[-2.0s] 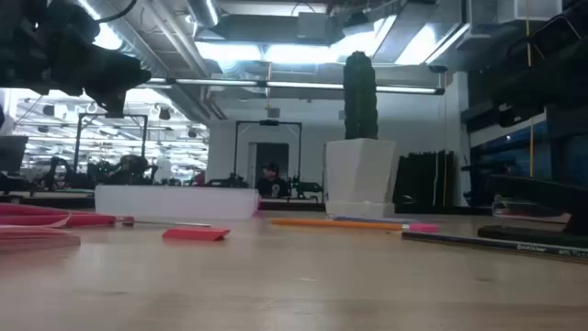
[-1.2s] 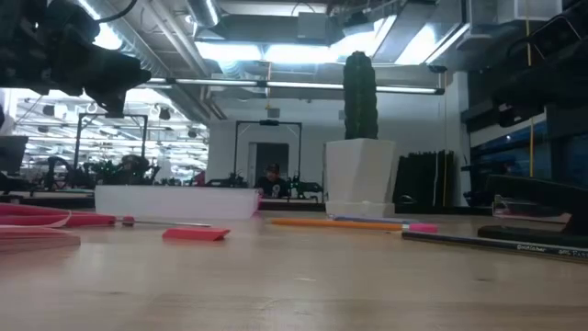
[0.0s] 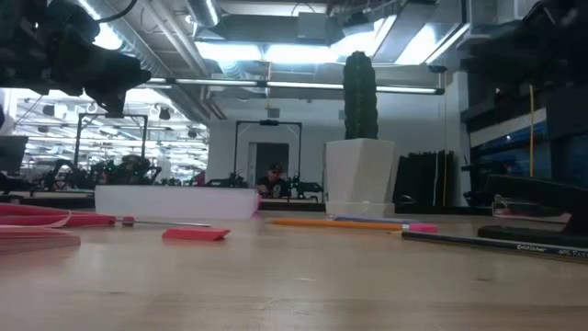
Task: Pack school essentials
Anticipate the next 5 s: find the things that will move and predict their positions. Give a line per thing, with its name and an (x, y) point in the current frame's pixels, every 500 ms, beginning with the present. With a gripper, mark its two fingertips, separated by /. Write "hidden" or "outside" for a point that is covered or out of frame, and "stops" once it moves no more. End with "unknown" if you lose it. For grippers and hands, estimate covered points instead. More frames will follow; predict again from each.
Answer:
purple pen: (372, 220) (372, 220) (372, 220) (372, 220) (372, 220) (350, 211) (295, 188) (241, 165) (204, 165) hidden hidden
robot's left gripper: (149, 75)/(140, 66) (151, 76)/(143, 67) (153, 29)/(146, 16) (153, 28)/(147, 15) (153, 28)/(147, 15) (156, 79)/(151, 69) stops
robot's right gripper: (466, 51)/(458, 64) (456, 36)/(450, 52) (410, 58)/(413, 72) (363, 159)/(374, 166) (375, 210)/(388, 211) (382, 238)/(392, 237) (372, 224)/(374, 224) (236, 116)/(238, 117) (204, 175)/(206, 176) (202, 161)/(216, 170) (317, 56)/(324, 70)

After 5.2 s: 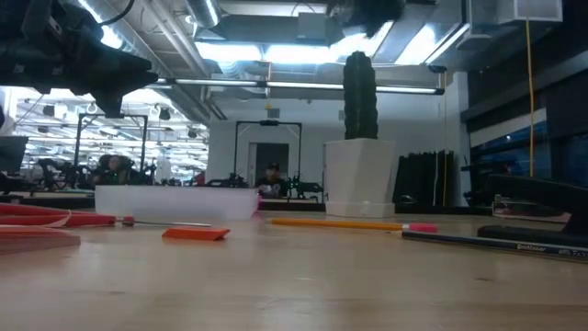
robot's right gripper: (365, 23)/(370, 39) (487, 55)/(495, 77) (473, 84)/(476, 117) (517, 193)/(518, 193) (496, 214)/(496, 214) (454, 120)/(454, 120) (584, 86)/(584, 87) outside outside outside outside

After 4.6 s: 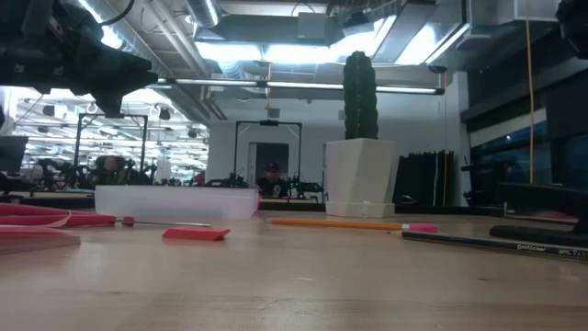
black stapler: (548, 214) (548, 214) (548, 214) (537, 186) (398, 127) (263, 103) (217, 139) (193, 173) (187, 194) stops
robot's right gripper: outside outside outside outside (404, 109)/(419, 117) (245, 122)/(258, 133) (215, 156)/(226, 162) (211, 187)/(218, 188) (212, 187)/(224, 187) (247, 113)/(261, 126) (363, 43)/(371, 62)

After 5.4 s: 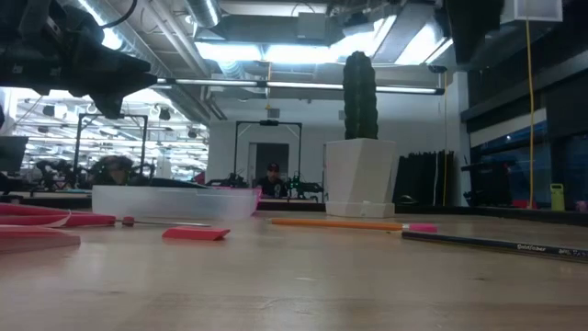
dark pencil with orange eraser cap: (510, 245) (510, 245) (508, 245) (481, 241) (402, 234) (358, 231) stops
robot's right gripper: (462, 40)/(466, 64) (559, 253)/(575, 264) (510, 276)/(523, 277) (446, 259)/(448, 259) (341, 196)/(341, 196) (311, 180)/(317, 184) (292, 153)/(303, 166) (261, 130)/(278, 152) (254, 133)/(290, 163) (312, 152)/(339, 171) (337, 227)/(363, 220)

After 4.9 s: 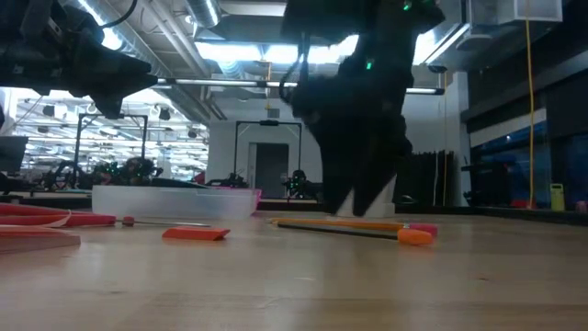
yellow pencil with pink eraser cap: (354, 224) (358, 224) (362, 224) (363, 223) (363, 223) (364, 223) (368, 223) (370, 218) (368, 212) (356, 199) (315, 178)
dark pencil with orange eraser cap: (352, 232) (366, 230) (380, 228) (383, 228) (383, 228) (384, 228) (387, 228) (391, 227) (393, 225) (381, 225) (343, 228)
robot's right gripper: (330, 216)/(358, 217) (334, 237)/(354, 223) (367, 219)/(378, 209) (413, 166)/(428, 186) (399, 228)/(410, 227) (411, 249)/(426, 247) (418, 251)/(428, 248) (421, 249)/(429, 248) (408, 235)/(411, 235) (391, 214)/(394, 214) (336, 168)/(339, 169)

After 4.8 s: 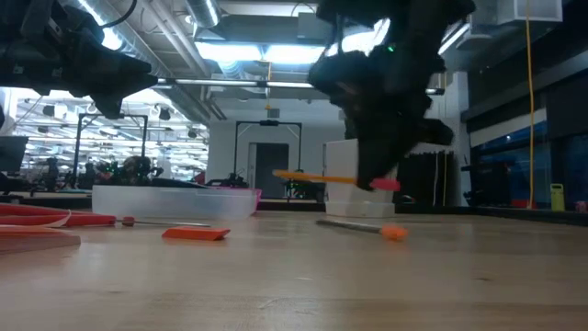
yellow pencil with pink eraser cap: (336, 179) (282, 175) (227, 171) (192, 174) (185, 190) (179, 202) stops
dark pencil with orange eraser cap: (361, 228) (315, 228) (269, 228) (242, 228) (242, 228) (242, 228) (242, 228) (242, 228) (260, 229) (315, 228) (353, 227)
robot's right gripper: (364, 190)/(367, 191) (287, 139)/(289, 141) (210, 156)/(212, 157) (213, 179)/(218, 181) (231, 154)/(239, 158) (315, 128)/(323, 130) (291, 93)/(302, 97) (209, 178)/(222, 182) (232, 220)/(244, 220) (348, 192)/(354, 189) (444, 103)/(452, 108)

